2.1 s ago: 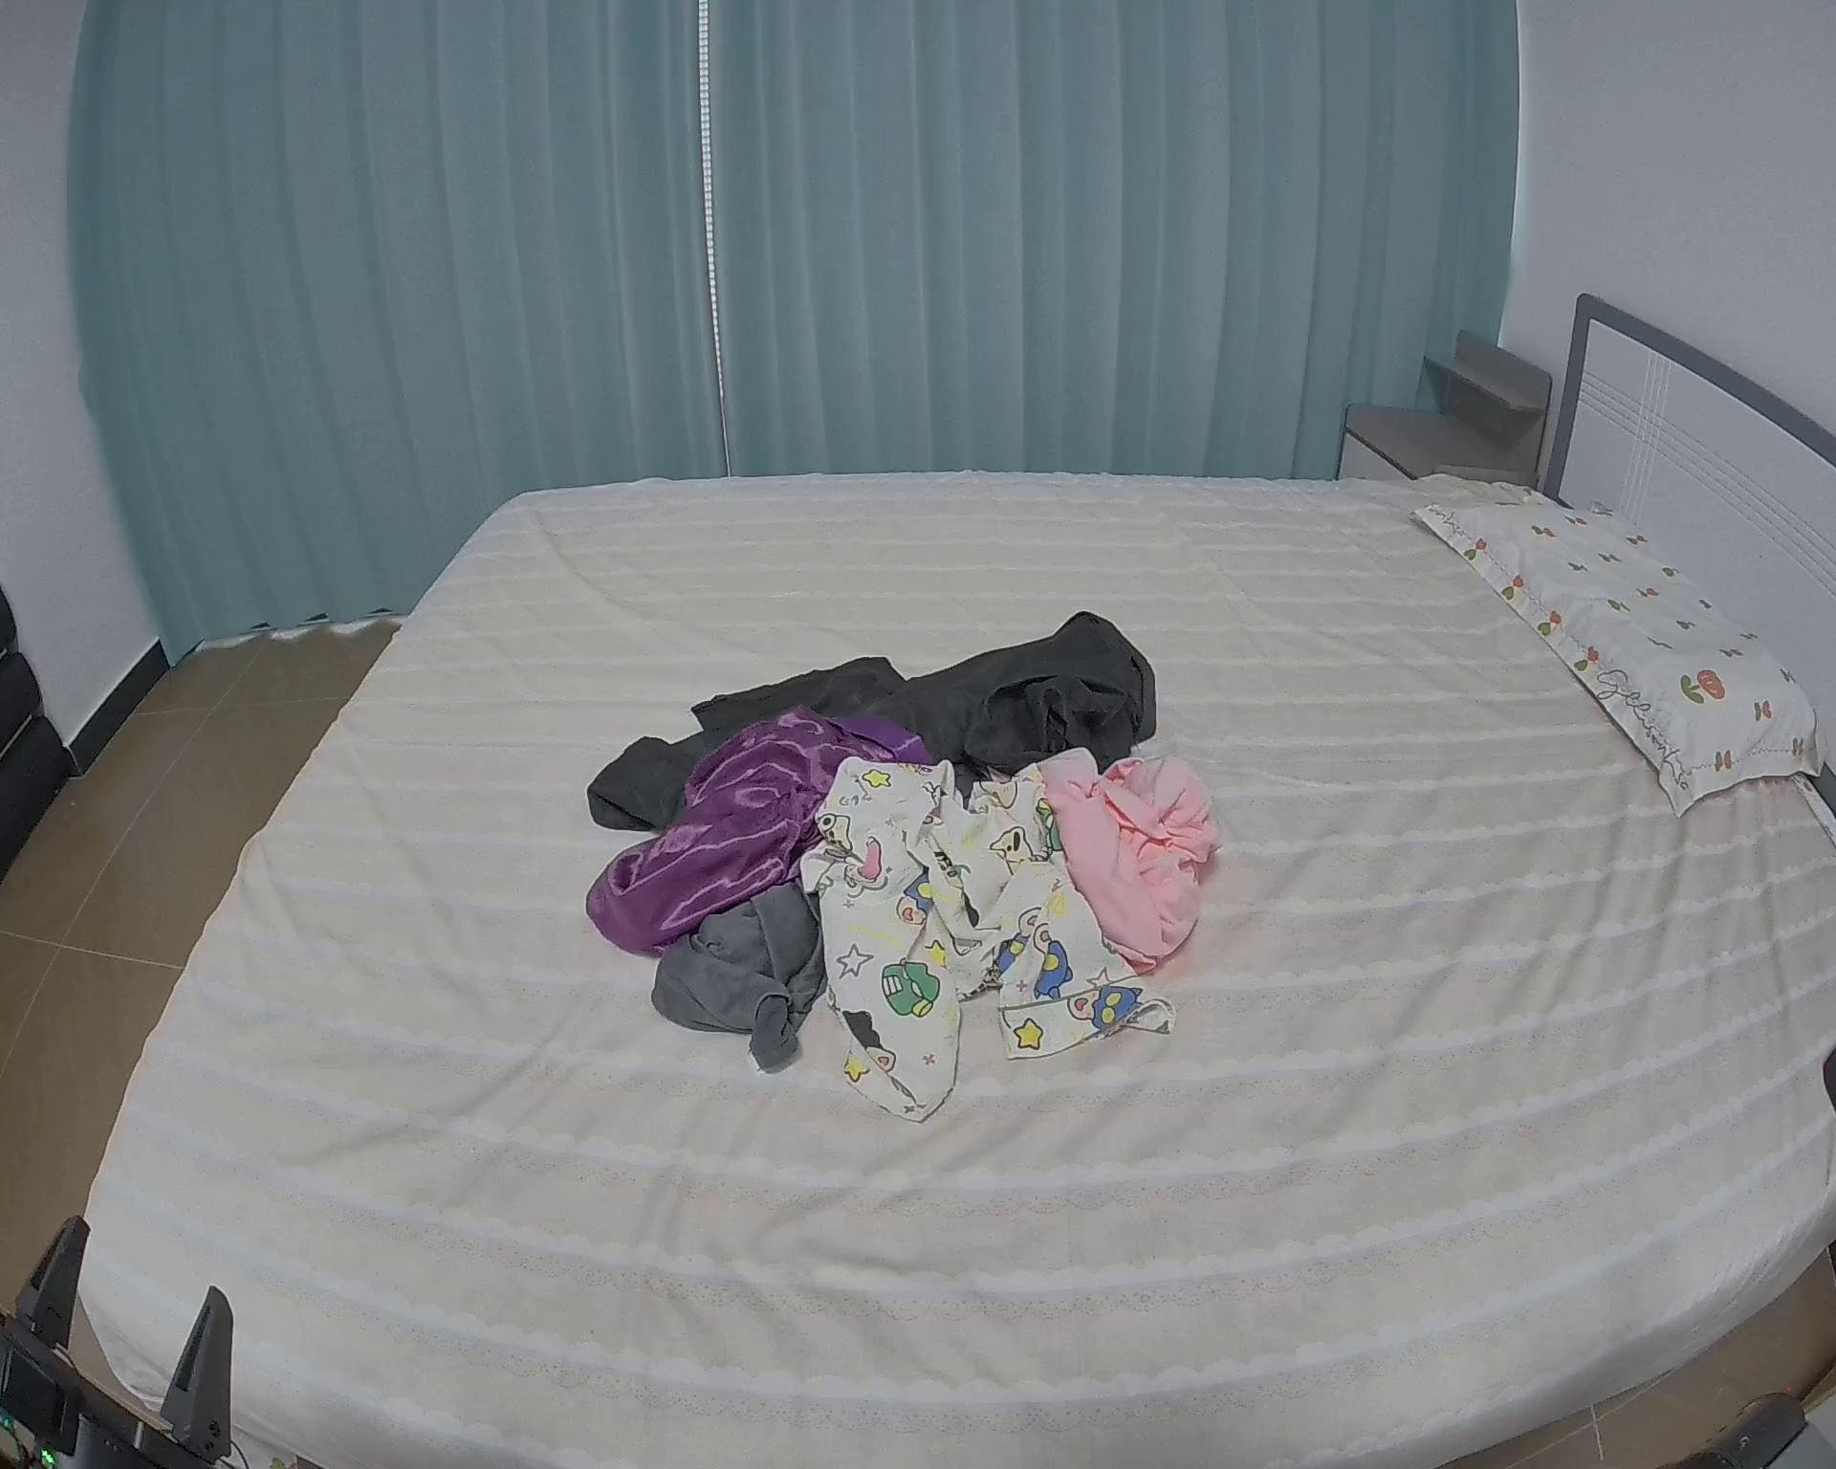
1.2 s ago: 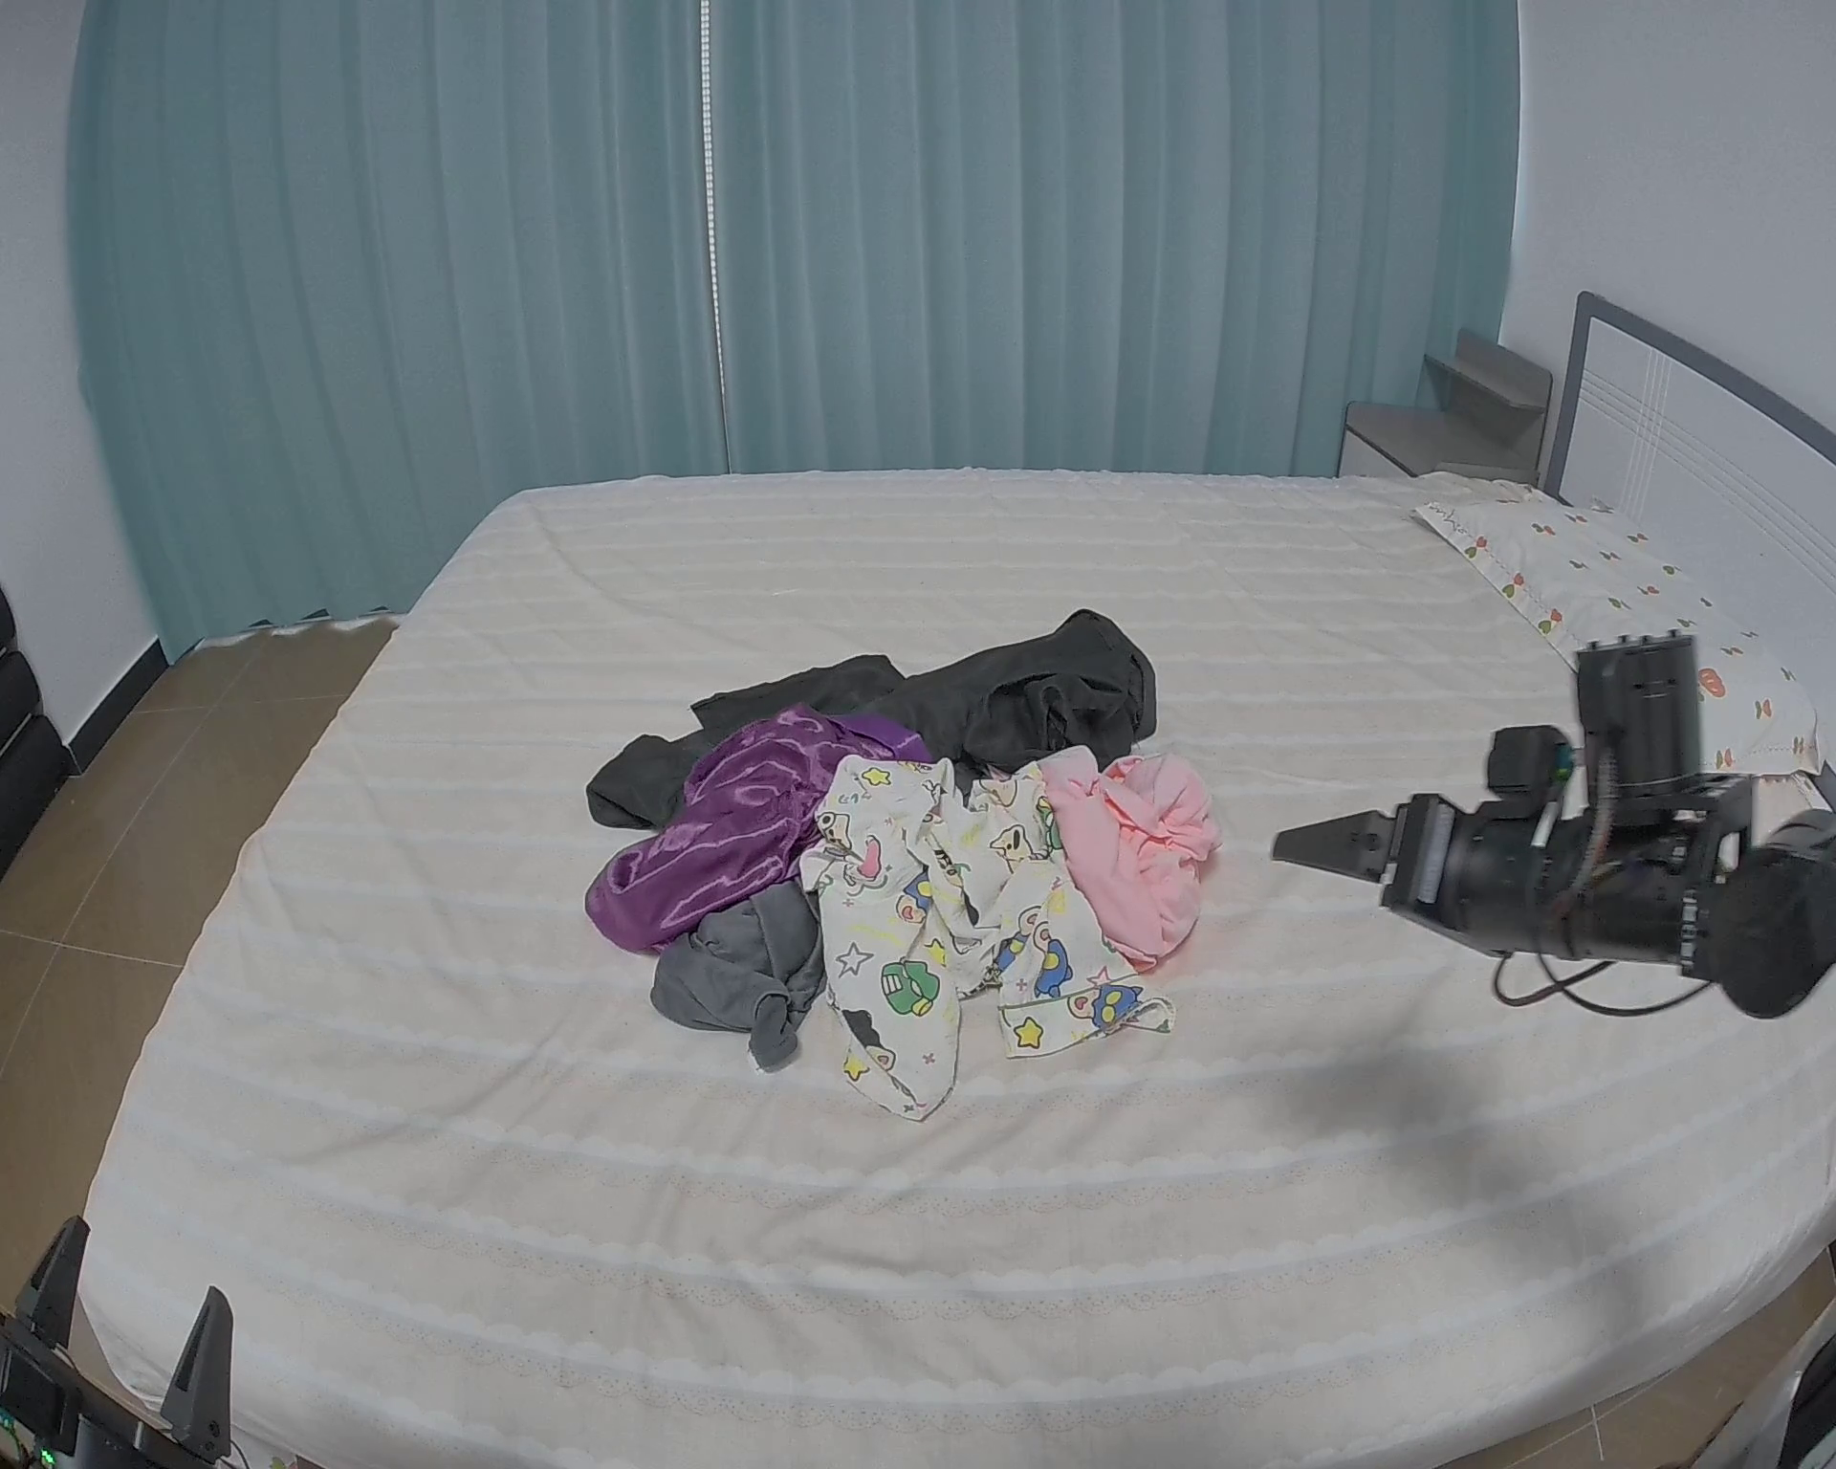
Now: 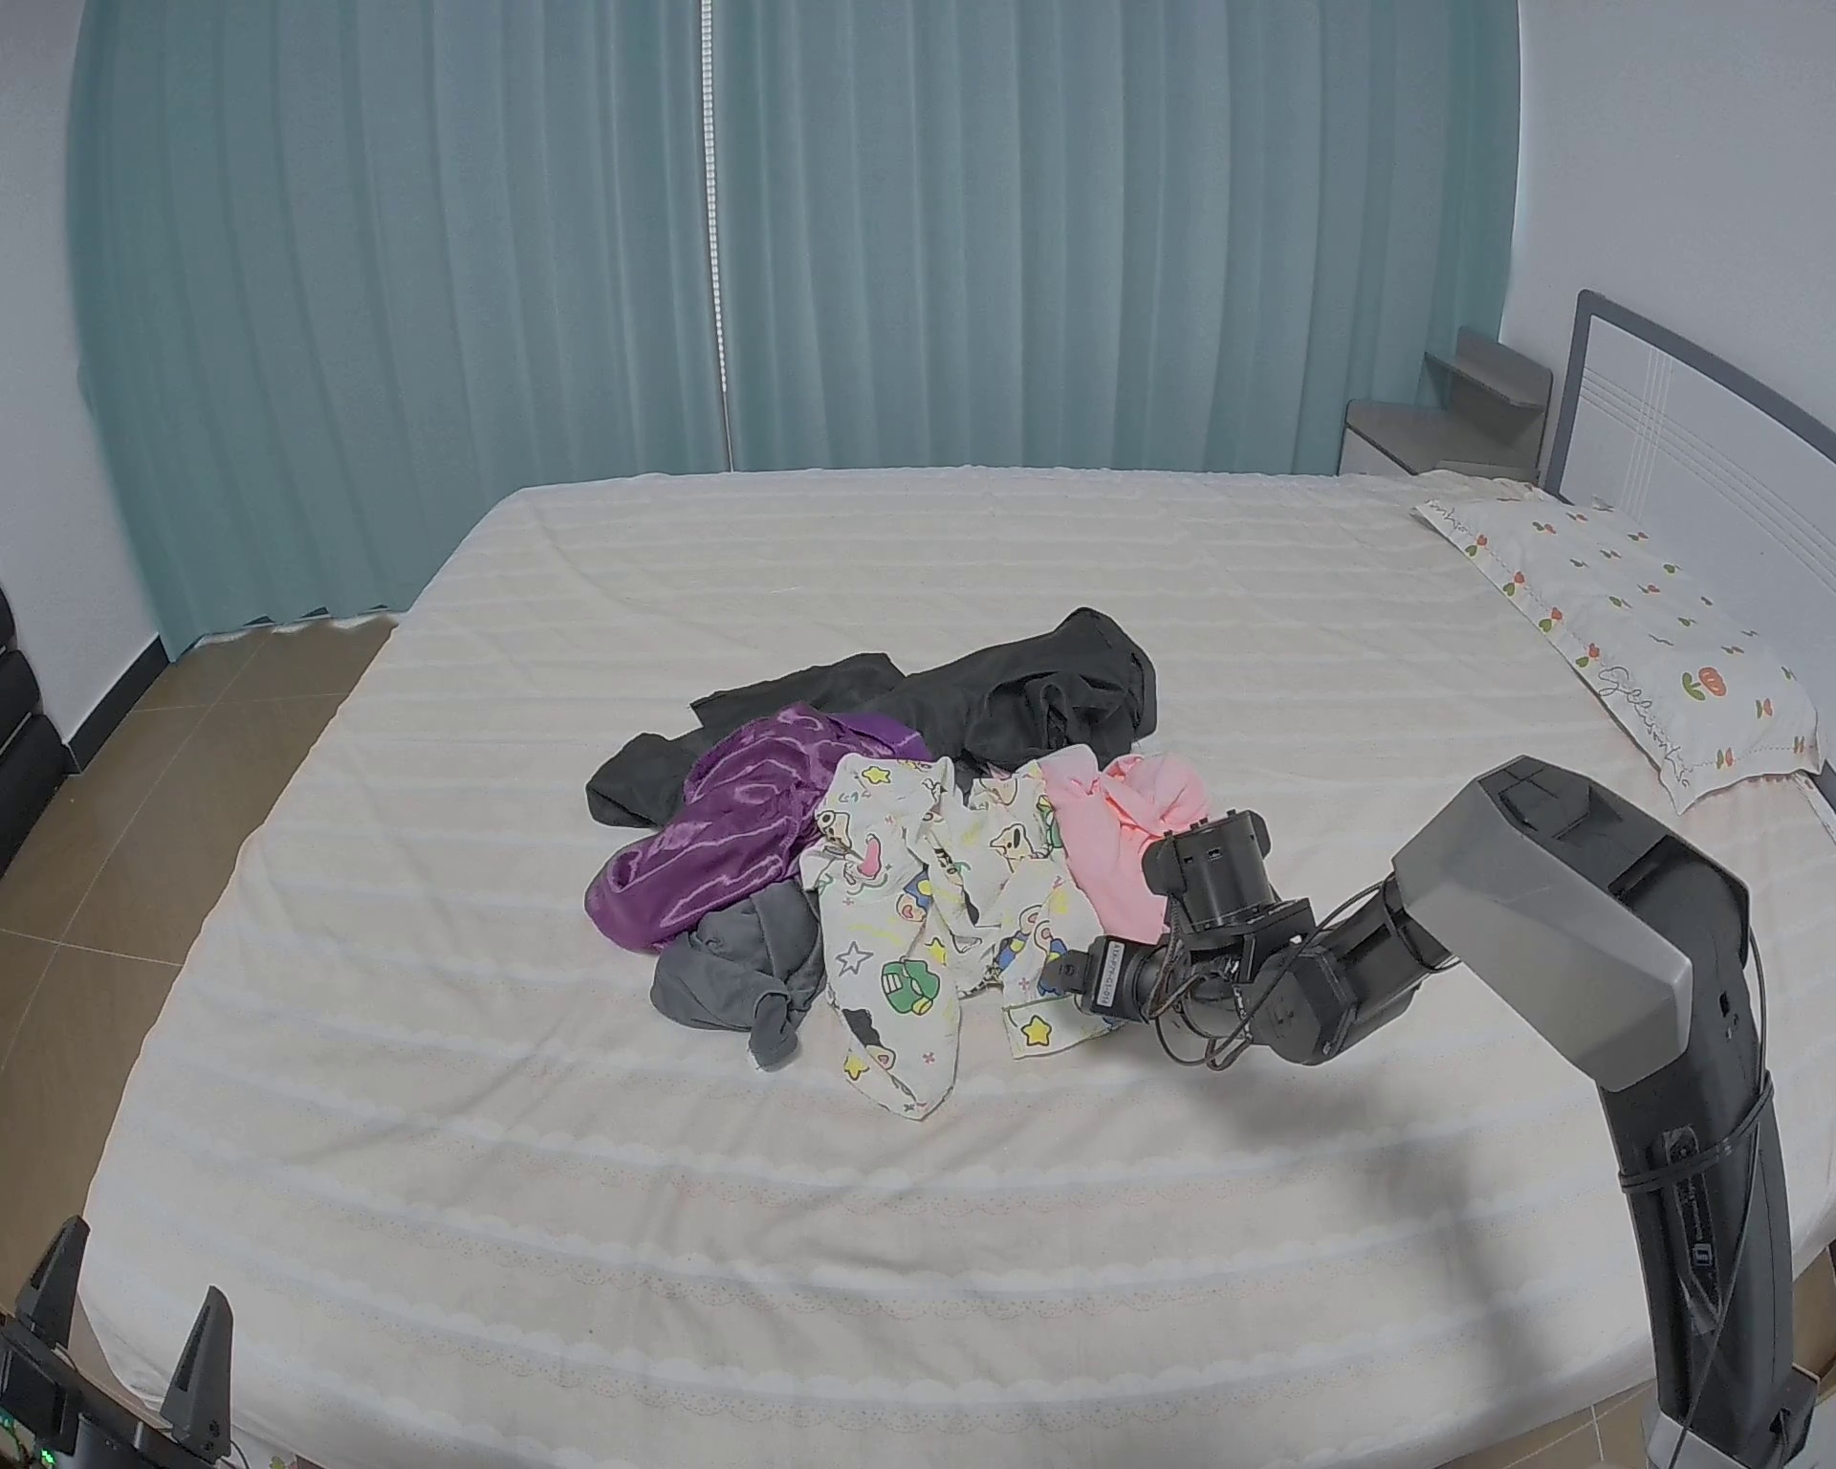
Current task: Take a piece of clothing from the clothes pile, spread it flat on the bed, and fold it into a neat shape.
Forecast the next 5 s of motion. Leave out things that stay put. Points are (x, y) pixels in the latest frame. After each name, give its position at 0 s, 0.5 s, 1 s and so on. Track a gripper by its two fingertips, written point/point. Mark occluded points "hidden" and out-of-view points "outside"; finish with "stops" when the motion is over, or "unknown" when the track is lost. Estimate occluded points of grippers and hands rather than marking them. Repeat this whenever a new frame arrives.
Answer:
white cartoon-print pajama shirt: (961, 924) (961, 924) (967, 930) (1010, 967) (1072, 1002) (1189, 1048) (1221, 1041) (1254, 1033) (1236, 1001) (1216, 998) (1231, 975)
robot's left gripper: (85, 1223)/(215, 1291) (85, 1223)/(215, 1291) (85, 1223)/(215, 1291) (85, 1223)/(215, 1291) (92, 1223)/(227, 1301) (43, 1086)/(158, 1221) (370, 1031)/(491, 1188) (688, 1043)/(806, 1154) (865, 1088)/(969, 1161) (869, 1053)/(973, 1113) (902, 1063)/(908, 1066)
robot's right gripper: (1050, 973)/(1161, 996) (1093, 1007)/(1100, 1008) (1152, 1081)/(1160, 1081) (1268, 1174)/(1276, 1172) (1418, 1087)/(1423, 1084) (1583, 903)/(1581, 899) (1568, 820)/(1565, 817) (1517, 745)/(1515, 745) (1423, 640)/(1423, 643) (1368, 648)/(1370, 651) (1410, 588)/(1411, 592)

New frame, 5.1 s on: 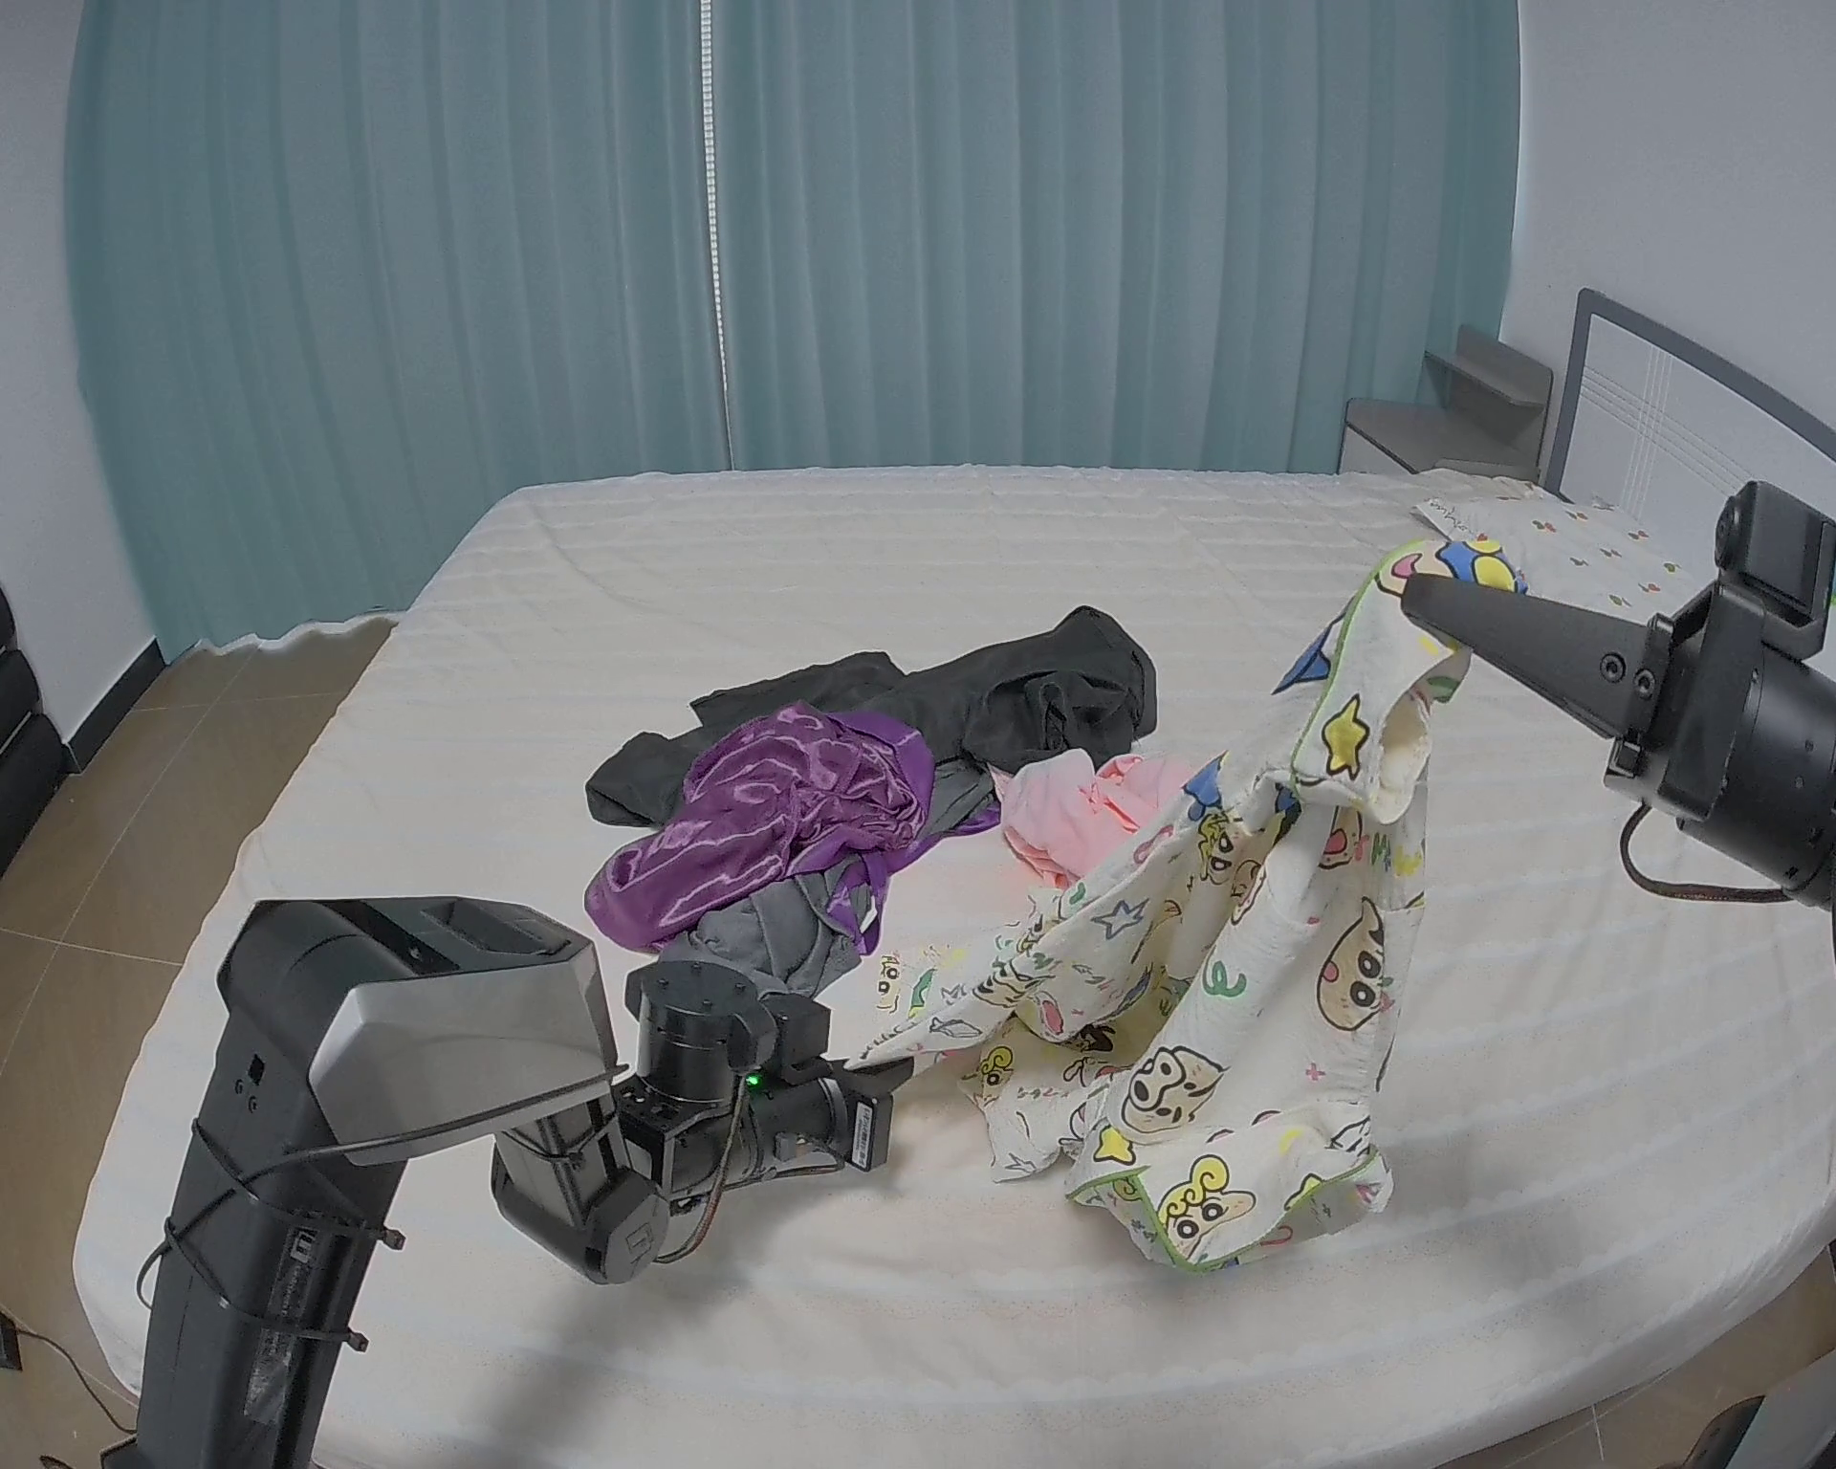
white cartoon-print pajama shirt: (1234, 970) (1234, 944) (1180, 910) (1127, 875) (1073, 841) (1083, 835) (1094, 829) (1105, 823) (1105, 864) (1125, 878) (1136, 887)
robot's left gripper: (887, 1051)/(893, 1052) (749, 827)/(755, 827) (606, 496)/(613, 494) (552, 461)/(560, 458) (602, 606)/(609, 602) (600, 619)/(607, 615) (603, 615)/(610, 612) (614, 589)/(621, 586) (664, 596)/(671, 592) (696, 600)/(704, 596) (698, 607)/(706, 604)
robot's right gripper: (1425, 585)/(1427, 589) (1550, 536)/(1553, 542) (1625, 285)/(1629, 294) (1597, 400)/(1601, 408) (1564, 482)/(1569, 491) (1610, 459)/(1614, 467) (1625, 453)/(1628, 462) (1635, 448)/(1638, 457) (1632, 462)/(1635, 471) (1640, 464)/(1643, 473) (1654, 458)/(1657, 467)

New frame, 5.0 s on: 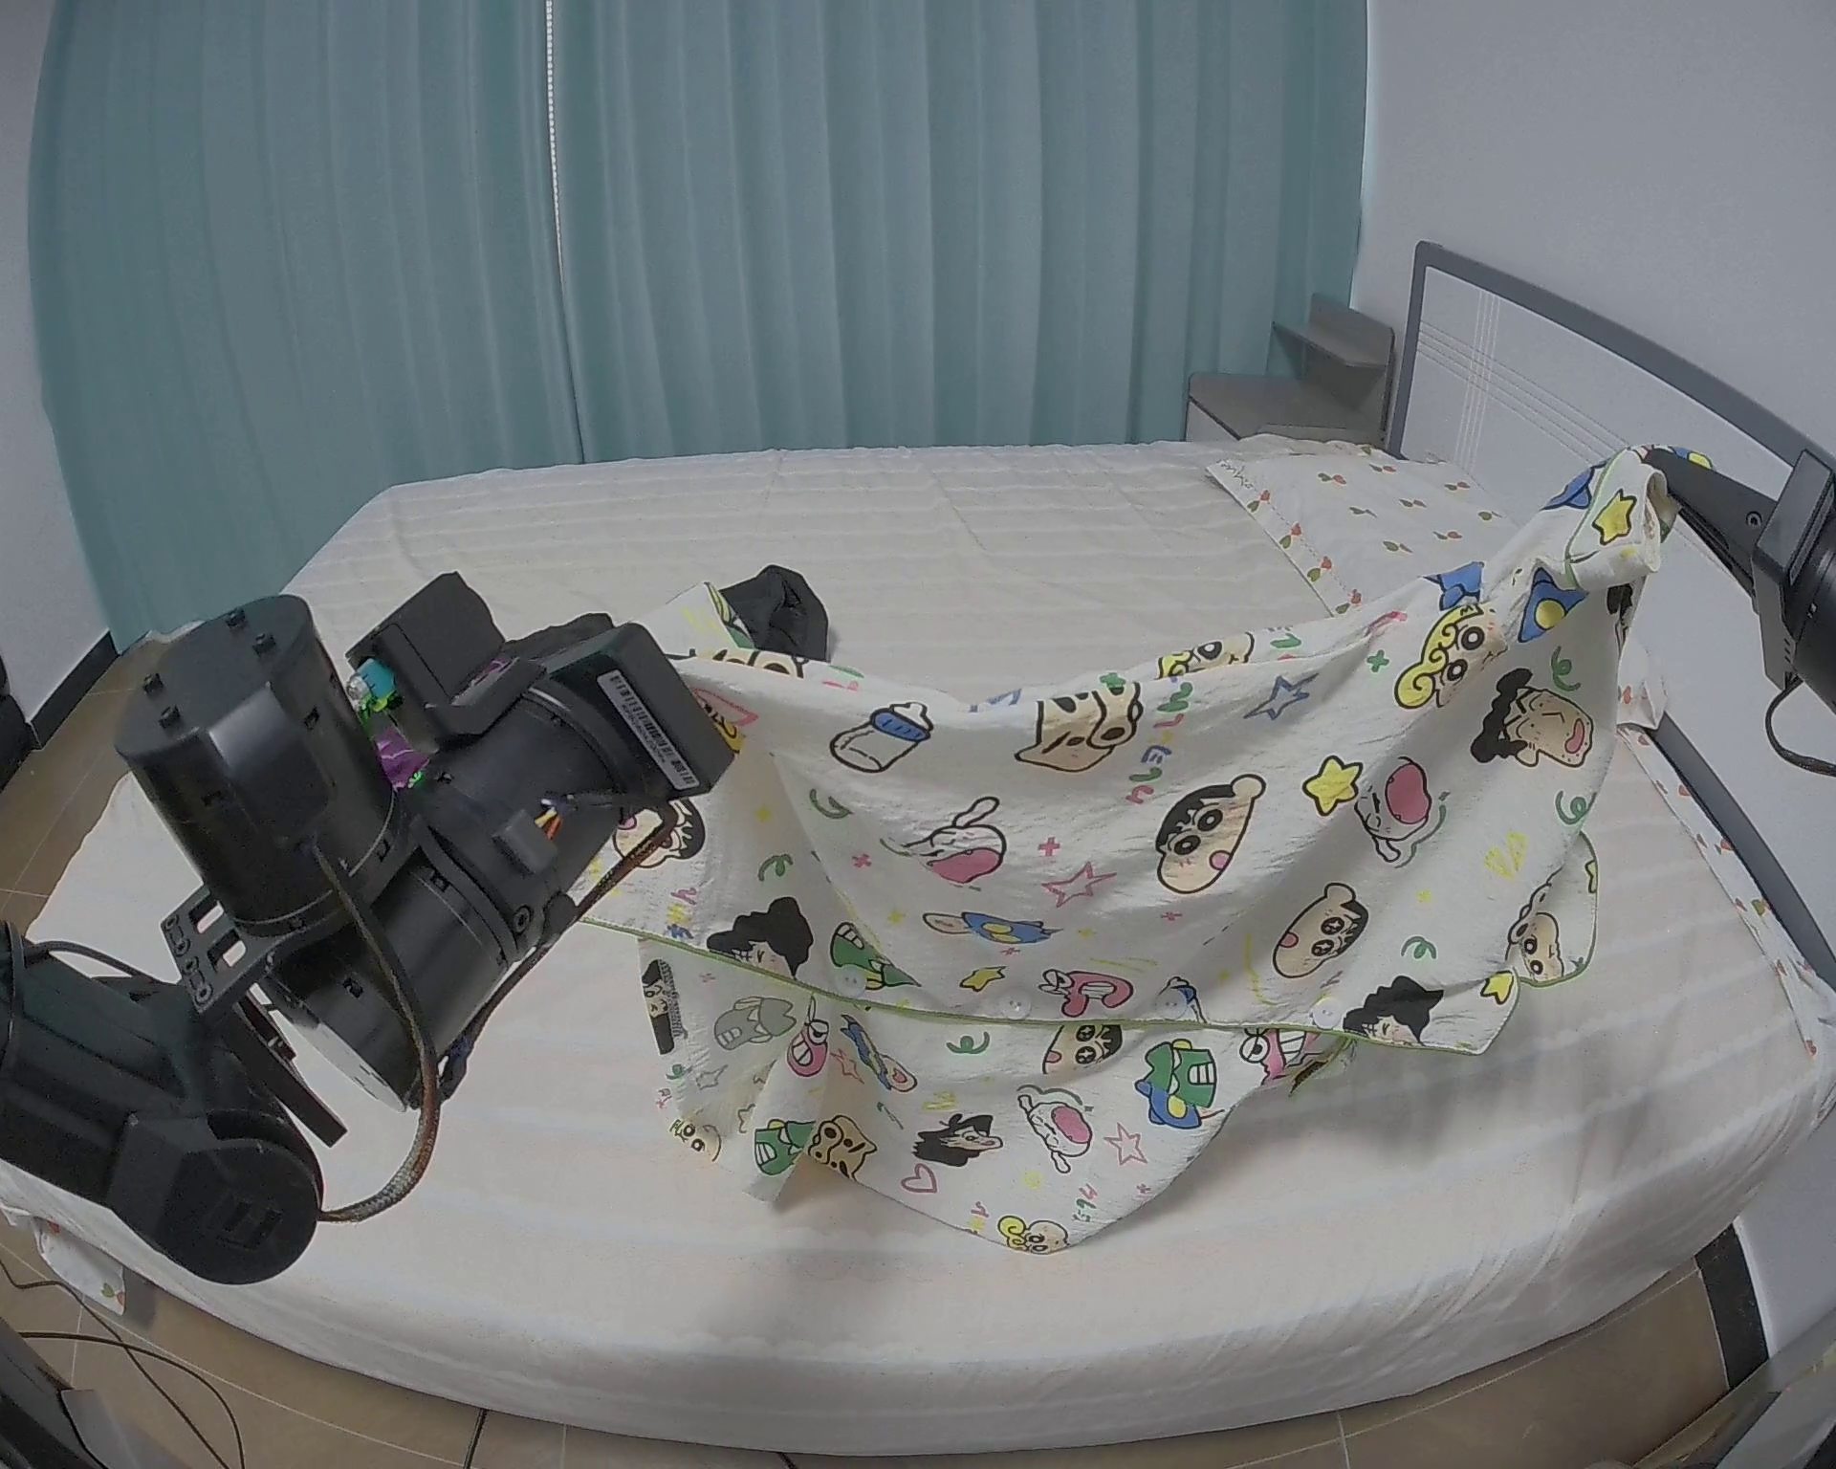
white cartoon-print pajama shirt: (1136, 887) (1136, 889) (1133, 841) (1121, 856) (1103, 946) (1085, 970) (1090, 1001) (1071, 1050) (1052, 1099) (1033, 1148) (1033, 1148)
robot's left gripper: (698, 607)/(706, 604) (656, 609)/(664, 606) (536, 565)/(542, 561) (396, 528)/(403, 525) (346, 650)/(352, 649) (470, 752)/(477, 751) (578, 730)/(586, 729) (687, 748)/(693, 747) (749, 829)/(755, 828) (671, 842)/(775, 813) (611, 836)/(707, 792)
robot's right gripper: (1654, 458)/(1657, 467) (1681, 459)/(1683, 468) (1773, 433)/(1772, 441) outside (1823, 453)/(1821, 461) (1713, 540)/(1714, 546) (1585, 551)/(1588, 556) (1444, 596)/(1449, 601) (1341, 679)/(1347, 683) (1269, 676)/(1332, 741) (1321, 737)/(1380, 810)

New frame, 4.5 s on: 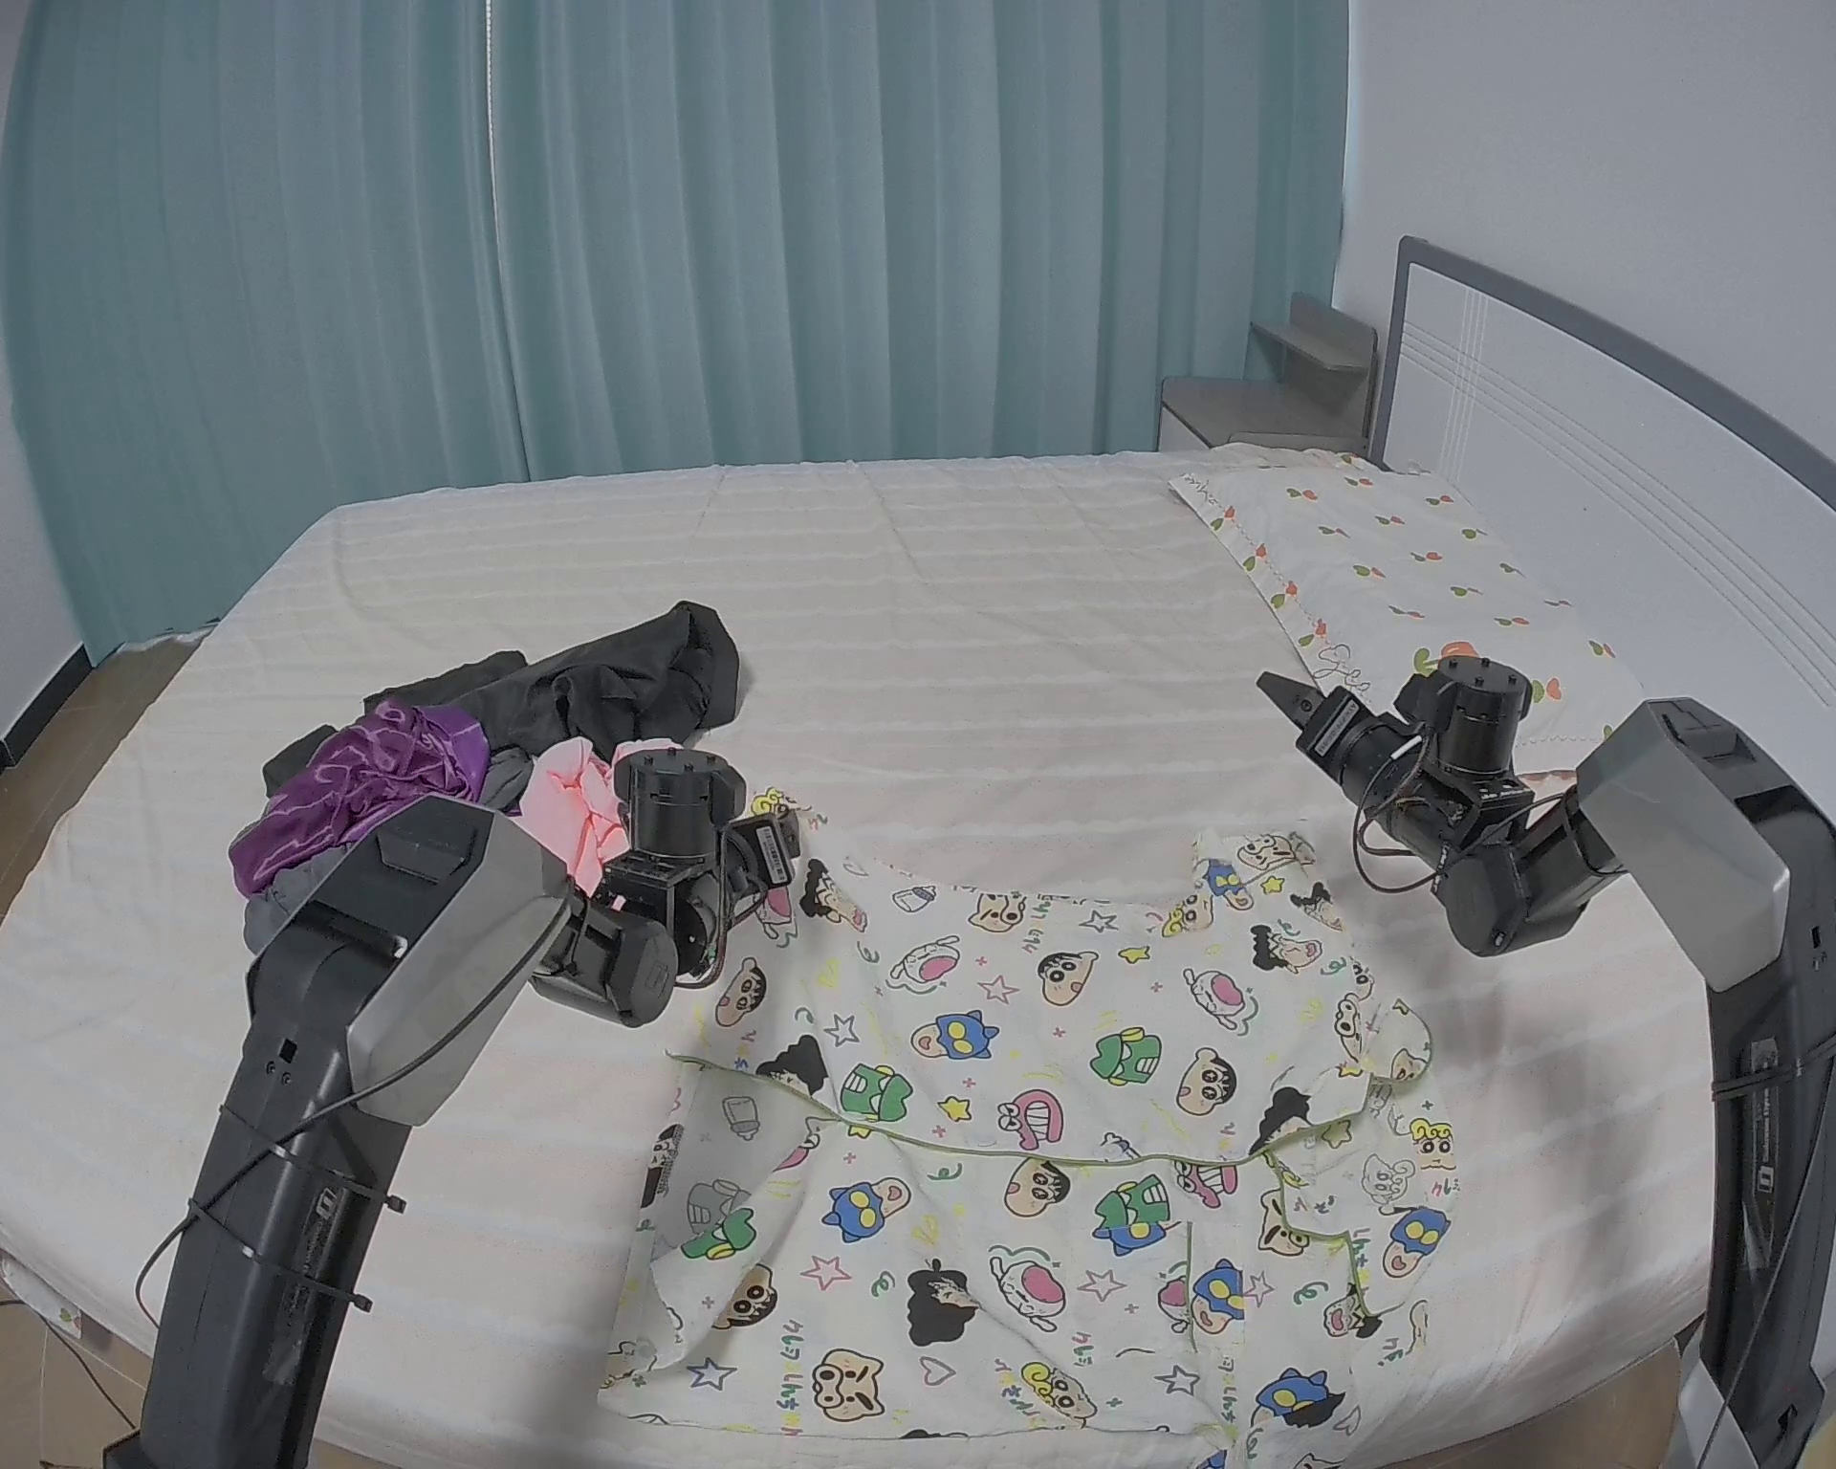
robot's left gripper: (671, 842)/(775, 813) (611, 836)/(707, 792) (593, 881)/(685, 815) (585, 985)/(658, 889) (590, 996)/(655, 893) (590, 1000)/(655, 897) (591, 1004)/(657, 903) (592, 1013)/(658, 912) (596, 1021)/(663, 921) (624, 1146)/(707, 1073) (637, 1250)/(736, 1196)
robot's right gripper: (1269, 676)/(1332, 741) (1321, 737)/(1380, 810) (1424, 884)/(1483, 951) (1446, 1071)/(1515, 1103) (1413, 1090)/(1488, 1106) (1400, 1100)/(1423, 1104) (1473, 1074)/(1476, 1075) (1516, 1045)/(1519, 1046) (1499, 1015)/(1570, 1042) (1489, 990)/(1554, 1049) (1465, 999)/(1522, 1068)

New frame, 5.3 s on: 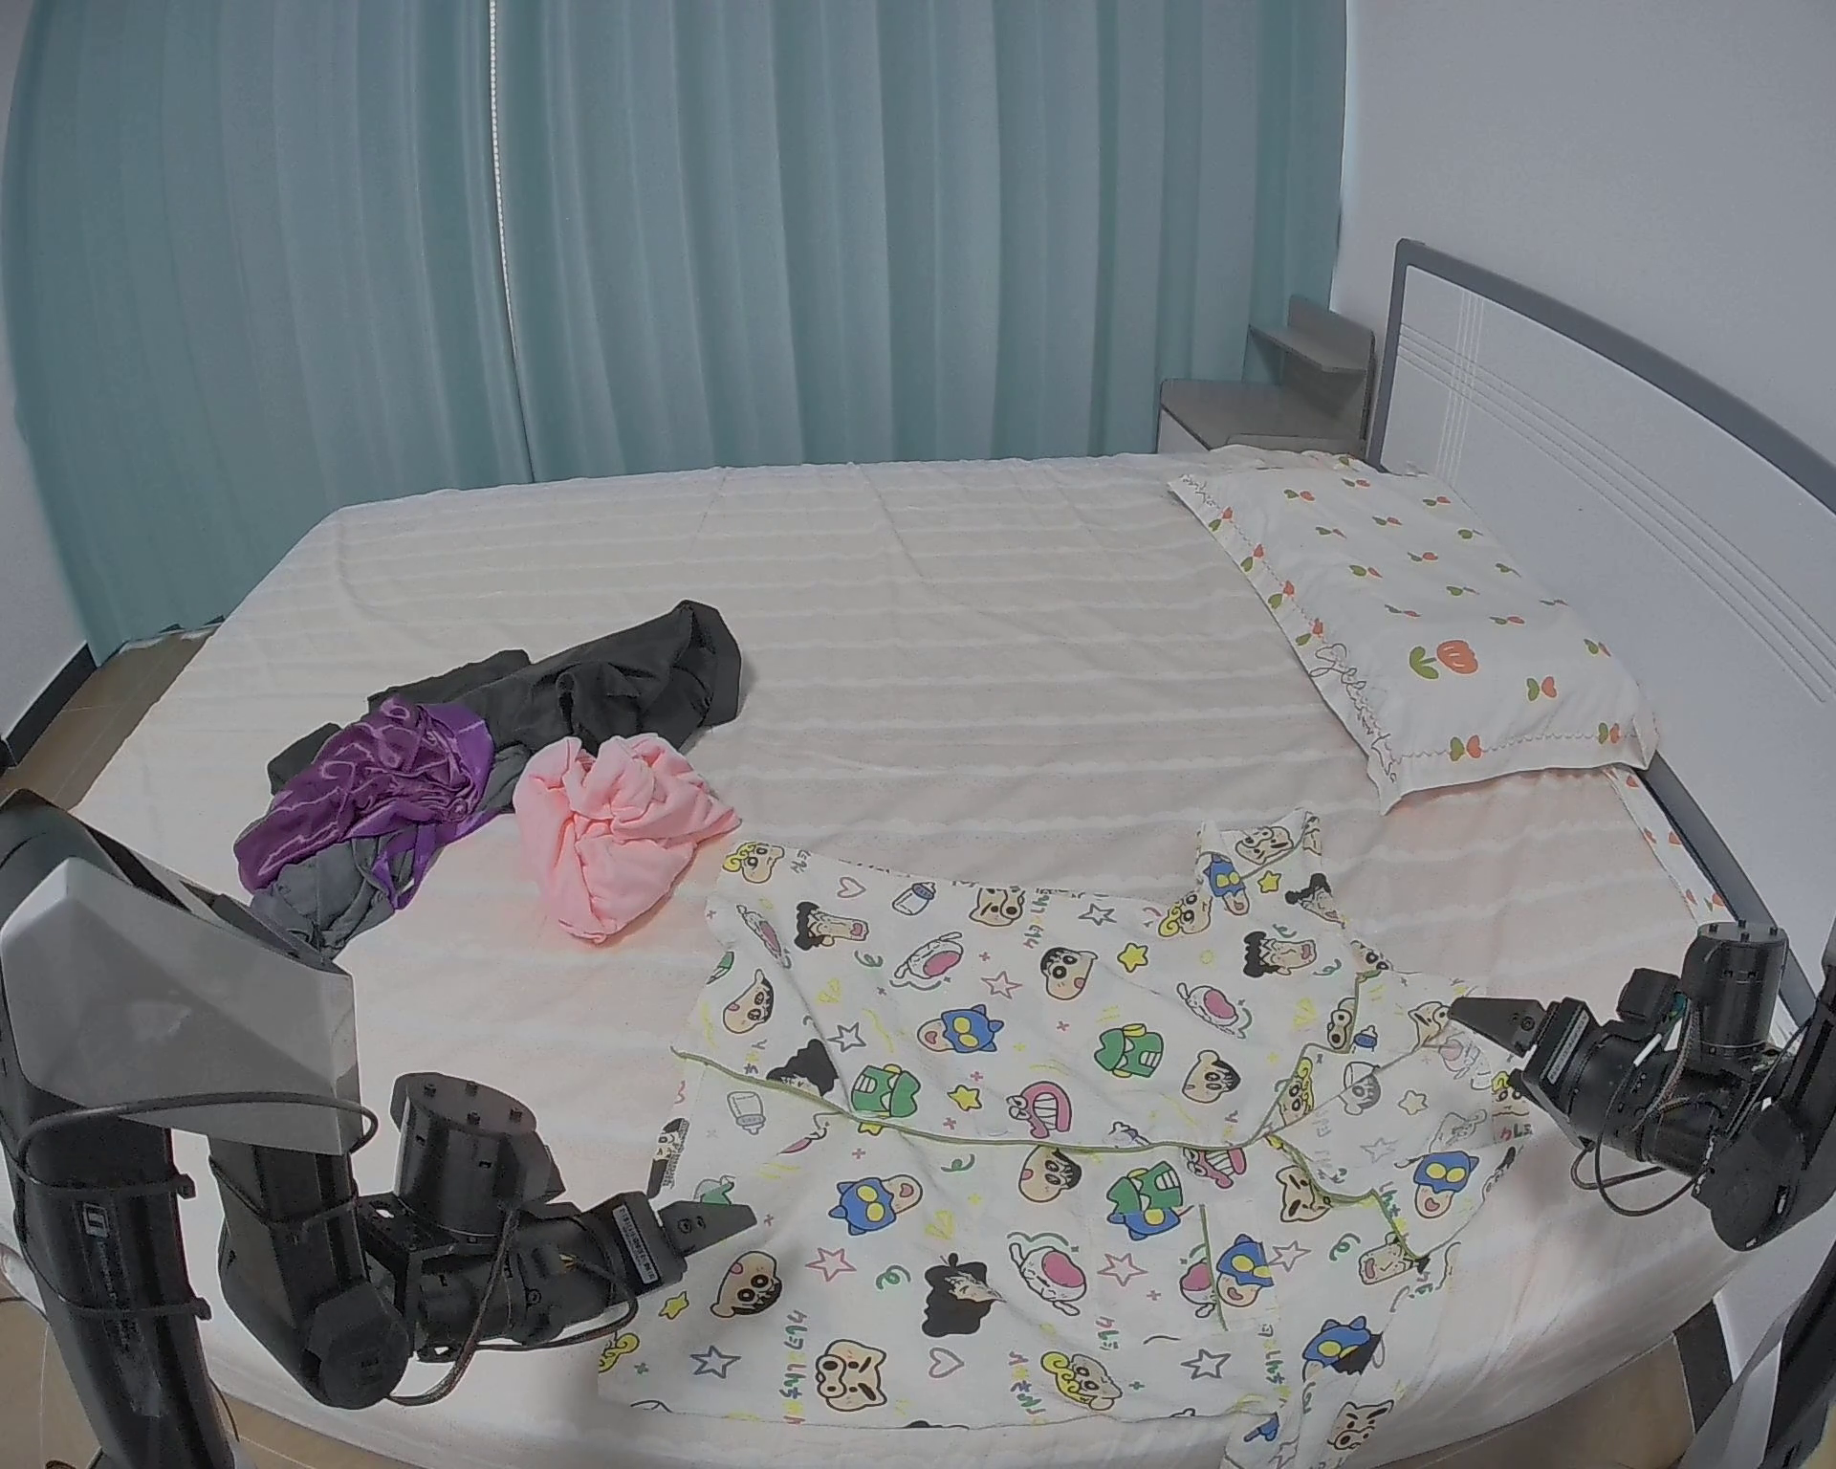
robot's left gripper: (636, 1266)/(742, 1217) (670, 1216)/(771, 1157) (662, 1061)/(744, 979) (635, 1148)/(725, 1092) (618, 1219)/(718, 1182) (671, 1236)/(754, 1214) (738, 1242)/(743, 1242) (845, 1339)/(850, 1340) (789, 1370)/(920, 1408) (792, 1292)/(924, 1290) (762, 1299)/(889, 1278)
robot's right gripper: (1455, 1011)/(1512, 1079) (1439, 1007)/(1490, 1079) (1437, 1020)/(1487, 1091) (1433, 1034)/(1484, 1103) (1429, 1042)/(1482, 1111) stops

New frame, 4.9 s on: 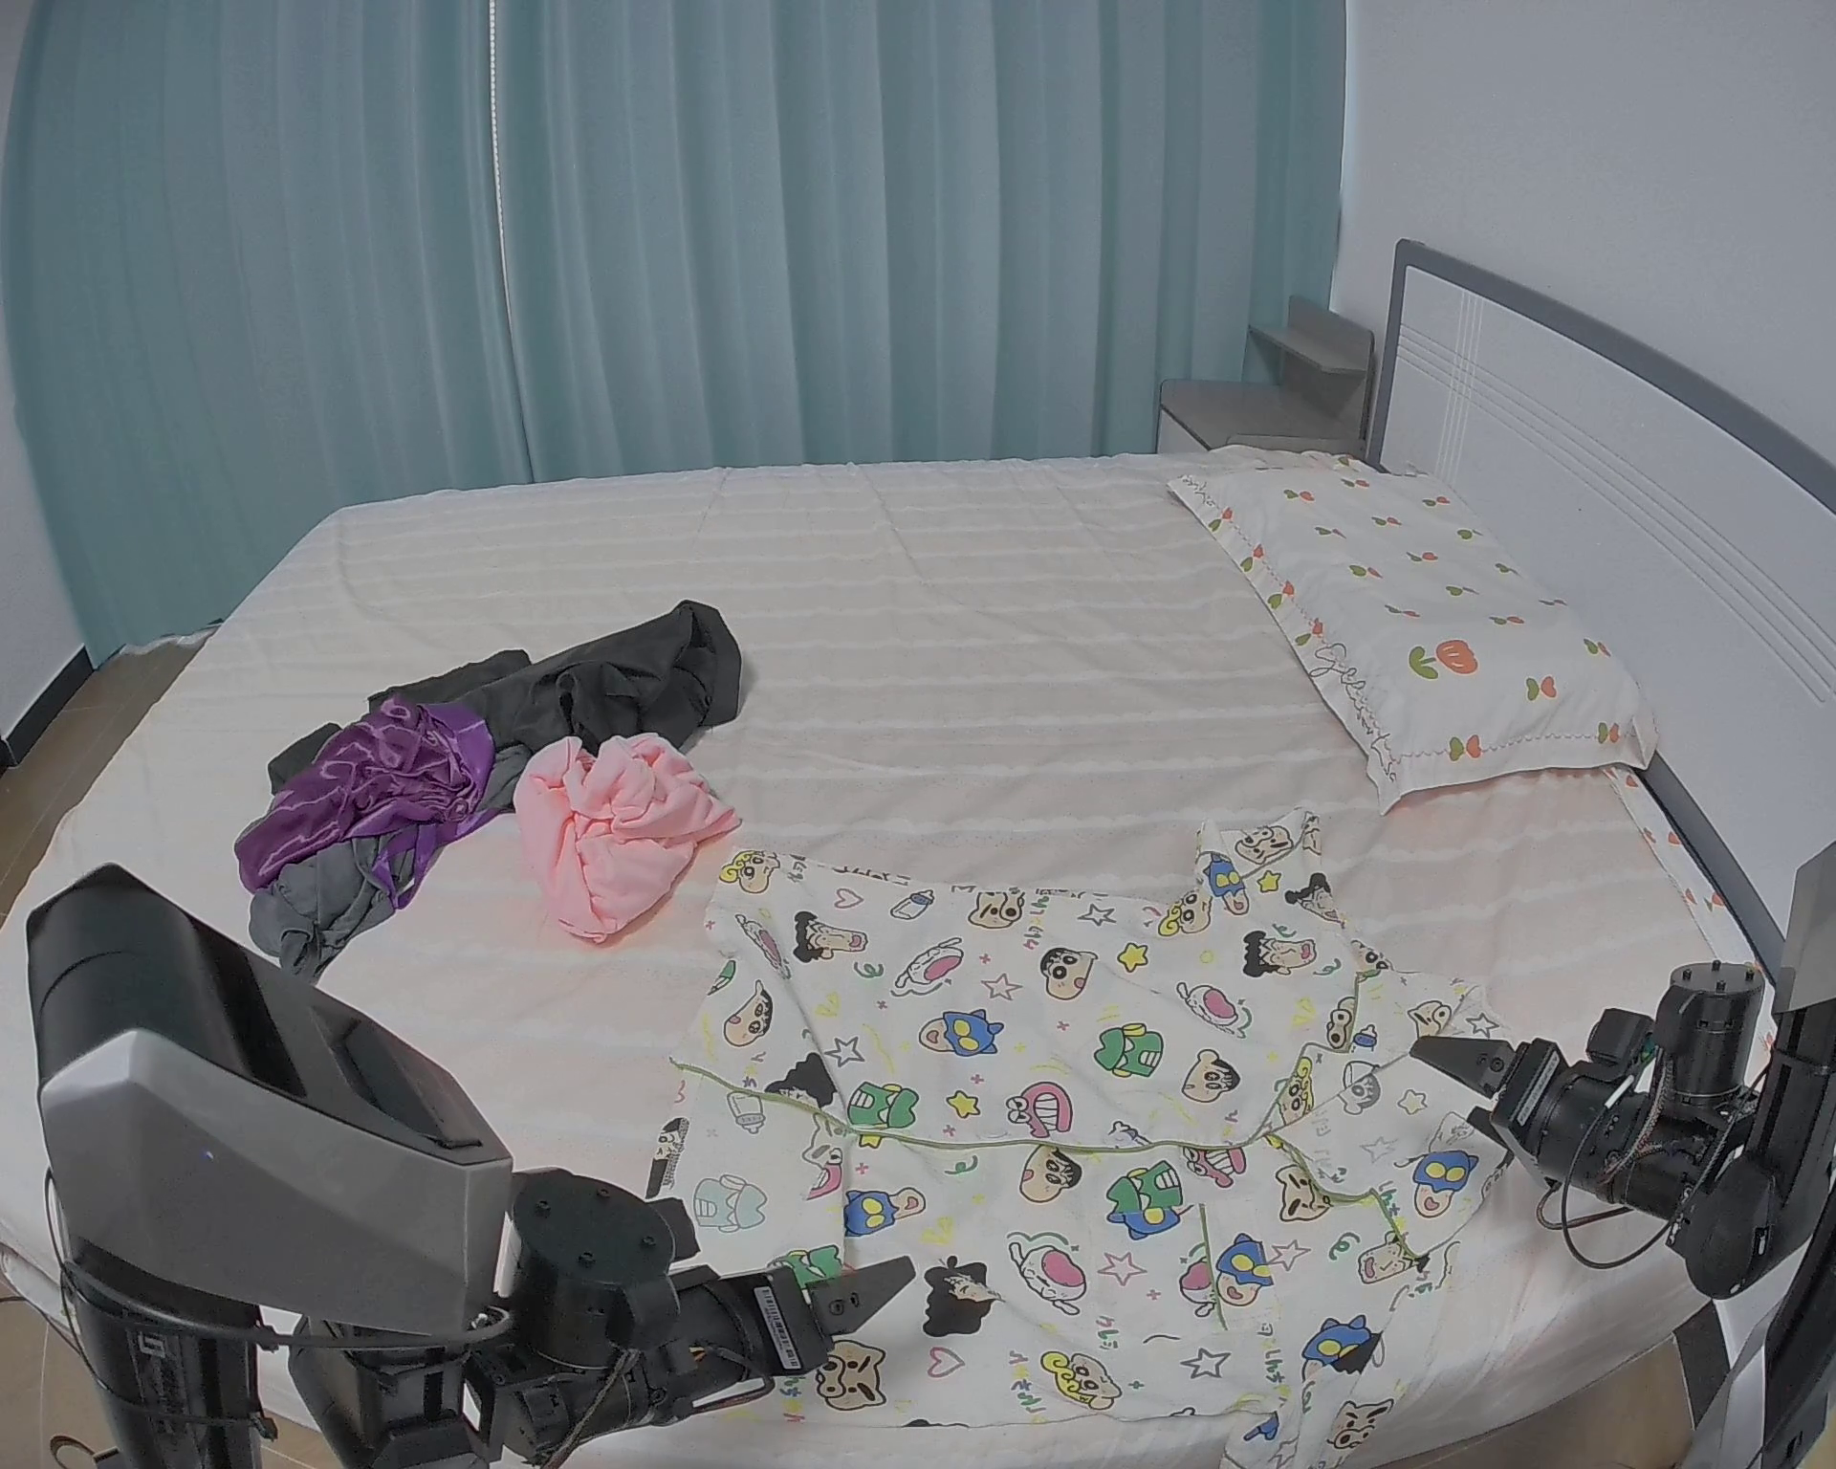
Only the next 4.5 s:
robot's left gripper: (770, 1292)/(896, 1270) (755, 1243)/(875, 1199) (681, 1132)/(795, 1081) (634, 1064)/(745, 1011) (640, 1000)/(756, 977) (610, 1075)/(711, 1044) (617, 1148)/(710, 1123) (624, 1089)/(713, 1062) (635, 1117)/(725, 1091) (674, 1107)/(677, 1107)

